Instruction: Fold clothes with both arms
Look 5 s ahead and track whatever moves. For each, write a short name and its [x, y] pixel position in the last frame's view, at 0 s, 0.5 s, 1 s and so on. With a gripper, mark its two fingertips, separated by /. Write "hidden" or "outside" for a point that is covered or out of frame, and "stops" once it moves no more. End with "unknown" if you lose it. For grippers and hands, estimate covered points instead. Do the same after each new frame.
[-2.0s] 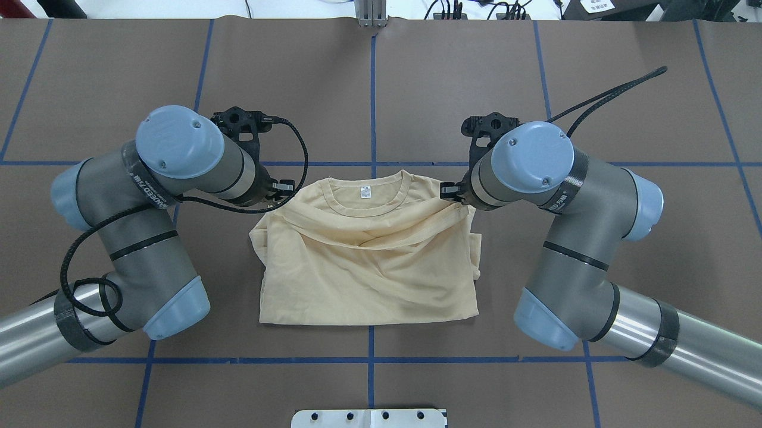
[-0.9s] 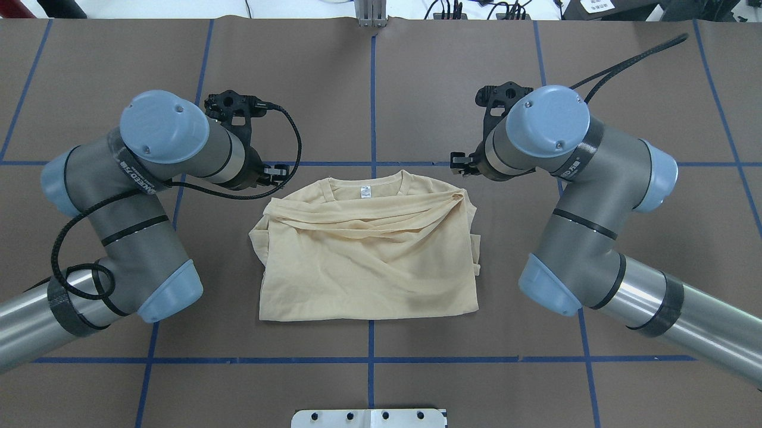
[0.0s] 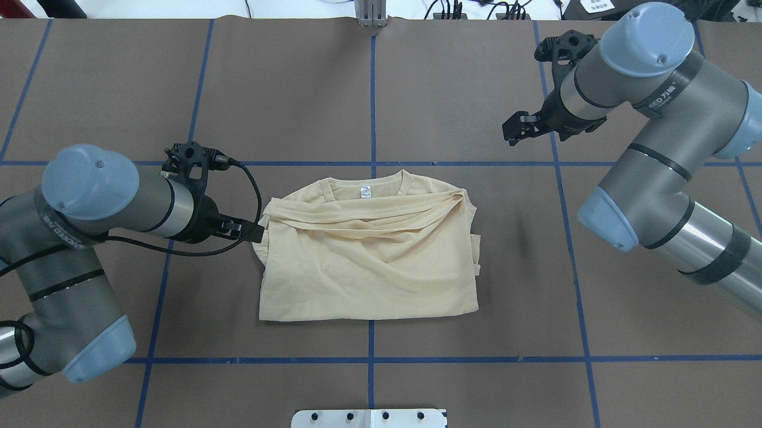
cream T-shirt: [367, 250] [367, 250] [367, 250] [367, 249] [364, 247] [349, 238] [334, 223] [310, 193] [294, 176] stops
robot's left gripper: [218, 229]/[260, 238] [235, 286]/[275, 292] [256, 306]/[288, 311] [270, 309]/[277, 310] [268, 304]/[269, 304] [240, 252]/[241, 252] [235, 170]/[235, 170] [236, 106]/[237, 106] [204, 71]/[225, 80] [171, 70]/[209, 87] [167, 71]/[205, 89]
robot's right gripper: [511, 142]/[557, 137] [519, 141]/[565, 136] [519, 142]/[565, 136] [519, 142]/[564, 136] [519, 142]/[564, 137] [518, 144]/[564, 139] [517, 144]/[563, 139] [517, 145]/[562, 140] [503, 145]/[548, 140] [432, 150]/[477, 151] [373, 161]/[411, 168]

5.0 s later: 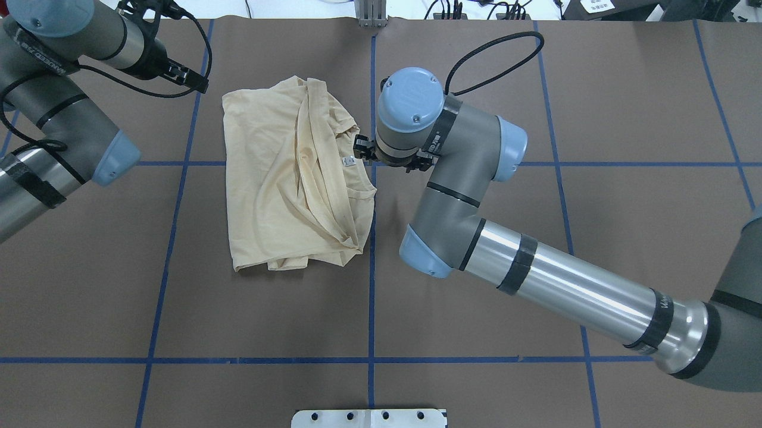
cream T-shirt: [294, 176] [294, 176] [294, 176] [294, 176] [294, 176] [297, 178] [327, 199] [353, 217] [365, 225] stops
robot's right gripper: [372, 162]/[409, 168] [363, 175]/[385, 179] [363, 181]/[384, 185] [364, 188]/[383, 190] [369, 192]/[373, 193] [370, 194]/[371, 194] [397, 213]/[397, 213] [432, 254]/[432, 254] [446, 260]/[447, 260] [445, 247]/[456, 247] [390, 227]/[429, 229]

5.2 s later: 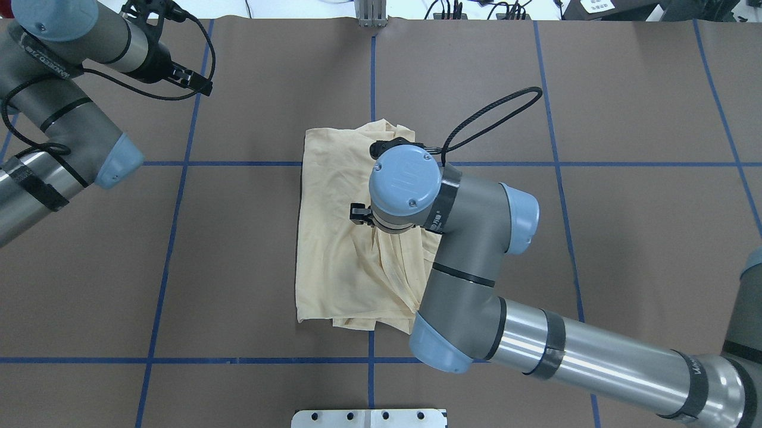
robot's right gripper: [373, 224]/[413, 225] [372, 232]/[390, 232] [375, 235]/[387, 236] [394, 232]/[394, 232] [429, 234]/[429, 234] [439, 235]/[439, 235] [425, 238]/[435, 238] [391, 273]/[429, 276] [395, 287]/[426, 289] [418, 282]/[418, 282] [443, 293]/[443, 293]

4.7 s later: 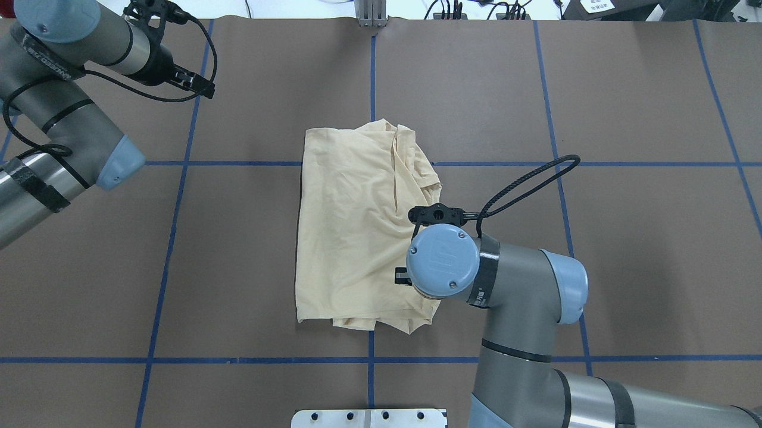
robot's left gripper: [174, 79]/[212, 94] [174, 80]/[212, 95] [183, 85]/[222, 97] [207, 139]/[246, 142] [255, 247]/[296, 243] [282, 313]/[320, 306] [293, 320]/[321, 315] [300, 319]/[326, 314] [312, 317]/[322, 315] [317, 316]/[318, 316] [319, 316]/[320, 316]
robot's right gripper: [432, 284]/[432, 284] [447, 299]/[448, 299] [435, 288]/[463, 289] [432, 255]/[480, 257] [450, 248]/[496, 251] [455, 247]/[500, 250] [454, 247]/[499, 250] [453, 248]/[499, 250] [453, 248]/[498, 250] [446, 250]/[489, 257] [433, 254]/[467, 262]

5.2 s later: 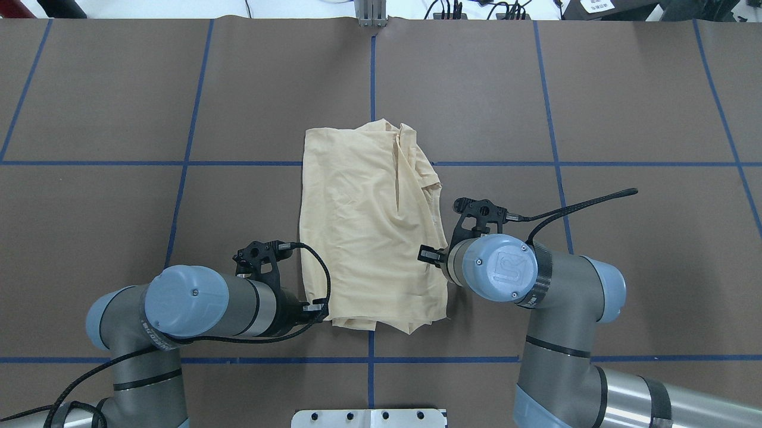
cream T-shirt: [371, 229] [371, 229] [371, 229] [371, 229] [371, 229] [373, 242] [376, 259] [381, 278] [380, 270] [378, 253] [378, 245]
robot's left gripper: [319, 316]/[320, 316] [319, 316]/[320, 316] [319, 316]/[320, 316] [319, 316]/[320, 316] [320, 316]/[321, 316] [323, 324]/[324, 324] [320, 359]/[321, 359] [313, 355]/[315, 354] [312, 296]/[313, 296] [319, 251]/[320, 251] [313, 220]/[314, 220]
robot's right gripper: [432, 257]/[463, 265] [431, 265]/[458, 271] [434, 266]/[452, 271] [438, 268]/[447, 270] [440, 269]/[441, 269] [435, 274]/[436, 274] [446, 313]/[448, 314] [453, 309]/[454, 309] [451, 263]/[452, 263] [435, 232]/[436, 232] [434, 217]/[435, 217]

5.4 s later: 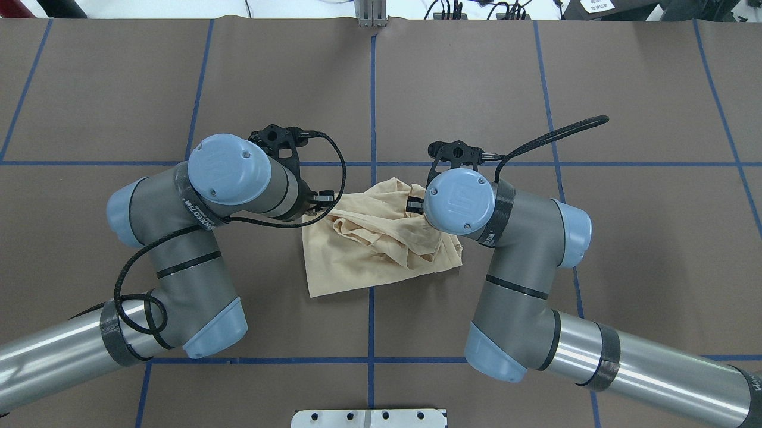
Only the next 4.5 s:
robot's left gripper: [311, 204]/[312, 204] [308, 189]/[311, 189] [258, 168]/[294, 172] [235, 158]/[275, 168] [234, 158]/[274, 167] [233, 158]/[273, 168] [233, 158]/[274, 167] [233, 158]/[274, 167] [213, 157]/[255, 166] [135, 132]/[181, 151]
robot's right gripper: [440, 211]/[441, 211] [437, 203]/[450, 205] [401, 183]/[446, 191] [375, 225]/[422, 235] [365, 251]/[408, 261] [374, 209]/[395, 214] [407, 166]/[408, 166] [408, 134]/[442, 137] [437, 121]/[483, 124] [544, 115]/[595, 110]

